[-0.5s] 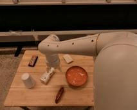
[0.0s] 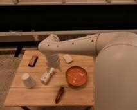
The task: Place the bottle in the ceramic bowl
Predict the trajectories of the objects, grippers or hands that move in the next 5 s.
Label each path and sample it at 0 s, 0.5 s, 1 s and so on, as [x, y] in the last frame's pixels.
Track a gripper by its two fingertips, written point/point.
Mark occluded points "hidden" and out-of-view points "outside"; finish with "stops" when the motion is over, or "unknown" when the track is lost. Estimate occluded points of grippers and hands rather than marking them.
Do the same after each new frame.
robot's right gripper: [48, 71]/[61, 70] [48, 71]/[61, 70] [48, 71]/[61, 70] [47, 71]/[60, 69] [45, 69]/[58, 68] [42, 68]/[55, 67] [42, 67]/[54, 66] [41, 68]/[53, 67] [41, 69]/[53, 68] [41, 70]/[52, 69] [44, 70]/[51, 70]

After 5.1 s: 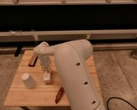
small white labeled bottle: [47, 75] [47, 74] [46, 74] [48, 70] [49, 66] [51, 63] [58, 66] [64, 69] [68, 71] [68, 71] [70, 73]
robot's right gripper: [45, 70]/[50, 70] [47, 69]/[48, 69] [47, 68]/[48, 68] [50, 66]/[51, 66] [50, 62]/[51, 62] [52, 59]/[53, 59] [59, 61]/[60, 61] [65, 64]/[66, 64] [69, 65]/[70, 65] [69, 65]/[70, 66] [67, 66]/[76, 68]

